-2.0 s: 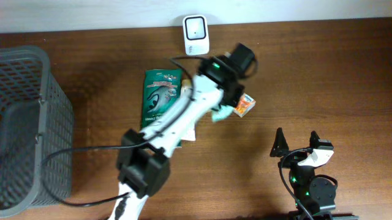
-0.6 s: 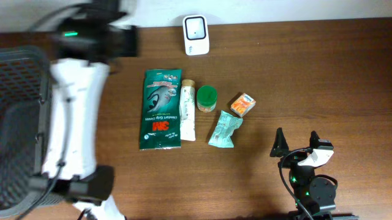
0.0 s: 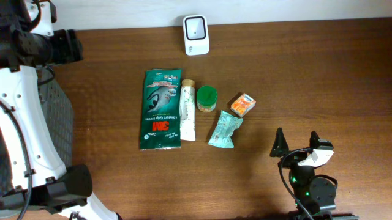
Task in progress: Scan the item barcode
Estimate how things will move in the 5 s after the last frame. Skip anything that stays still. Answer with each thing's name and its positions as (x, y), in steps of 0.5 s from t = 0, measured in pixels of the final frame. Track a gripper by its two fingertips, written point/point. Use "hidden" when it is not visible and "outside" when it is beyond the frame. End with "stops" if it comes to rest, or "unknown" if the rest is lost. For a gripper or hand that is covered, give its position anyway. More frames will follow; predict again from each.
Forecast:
teal wipes packet: (225, 130) (225, 130) (225, 130) (225, 130) (225, 130) (225, 130) (225, 130) (223, 129) (227, 108) (243, 90) (225, 73)
robot's right gripper: (280, 130)/(310, 132) (280, 130)/(310, 132) (280, 130)/(310, 132) (281, 127)/(311, 129) (270, 124)/(301, 120) (249, 108)/(271, 109) (225, 125)/(240, 132) (227, 127)/(228, 128) (233, 107)/(233, 107) (252, 91)/(252, 91) (220, 42)/(220, 42)

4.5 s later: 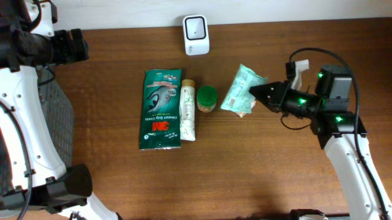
teal wipes packet: (243, 90) (225, 73) (208, 57) (232, 83) (268, 120) (268, 127) (267, 127) (252, 101) (265, 99) (269, 98) (269, 99)
robot's right gripper: (252, 91)/(252, 91) (220, 42)/(220, 42) (208, 47)/(208, 47) (239, 80)/(239, 80) (268, 114)/(268, 114) (264, 121)/(273, 123) (267, 121)/(267, 122) (252, 92)/(253, 92) (261, 86)/(274, 89) (271, 95)/(283, 98) (264, 104)/(272, 108)

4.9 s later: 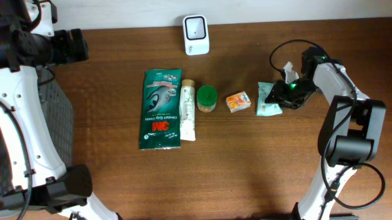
teal wipes packet: (269, 99) (268, 100) (267, 101) (267, 104) (267, 106) (263, 106) (258, 110) (258, 102) (246, 82) hidden (200, 13)
robot's right gripper: (266, 102)/(274, 105) (275, 84)/(289, 87) (249, 74)/(262, 72) (263, 92)/(276, 93) (277, 95)/(290, 100) (265, 103)/(274, 108) (266, 108)/(267, 109) (279, 91)/(279, 91) (256, 85)/(257, 85) (213, 7)/(214, 7) (202, 8)/(202, 8)

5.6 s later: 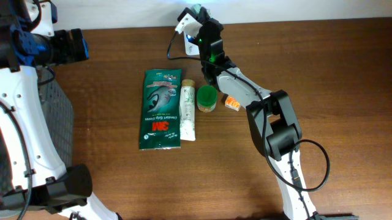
teal wipes packet: (200, 13) hidden (287, 57) (310, 85) (307, 102) (307, 107) (307, 108) (307, 108) (307, 108) (307, 108) hidden
robot's right gripper: (201, 12)/(201, 12) (207, 11)/(207, 11) (287, 42)/(287, 42) (323, 88)/(323, 88) (317, 101)/(320, 105) (316, 93)/(328, 104) (265, 82)/(283, 89) (247, 92)/(270, 100) (234, 94)/(255, 100) (230, 99)/(242, 103) (234, 103)/(238, 104)

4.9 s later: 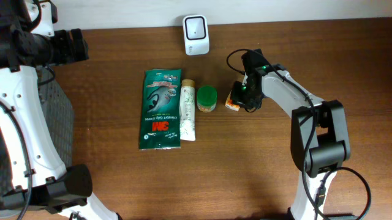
small orange tissue pack: (236, 99) (238, 105) (249, 88) (245, 79) (243, 73) hidden hidden hidden hidden hidden hidden
robot's right gripper: (233, 103)/(238, 105) (240, 109)/(241, 109) (254, 93)/(254, 93) (244, 85)/(244, 85) (246, 82)/(246, 82) (227, 76)/(227, 76) (218, 18)/(218, 18) (201, 18)/(201, 18) (203, 22)/(203, 22) (204, 29)/(204, 29) (264, 37)/(264, 37)

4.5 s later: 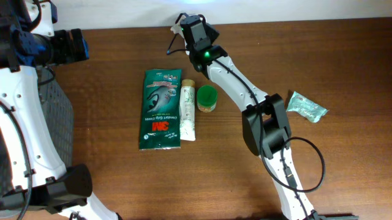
jar with green lid: (206, 98) (206, 98) (206, 98) (206, 98) (206, 98) (206, 98) (206, 99) (210, 103) (217, 102) (215, 105) (214, 106)
robot's right gripper: (204, 29)/(204, 29) (264, 37)/(264, 37) (301, 82)/(301, 82) (290, 86)/(305, 92) (212, 84)/(238, 76) (196, 91)/(220, 89) (191, 92)/(214, 93) (200, 98)/(215, 99) (208, 101)/(220, 94) (211, 112)/(214, 98) (208, 104)/(222, 82)

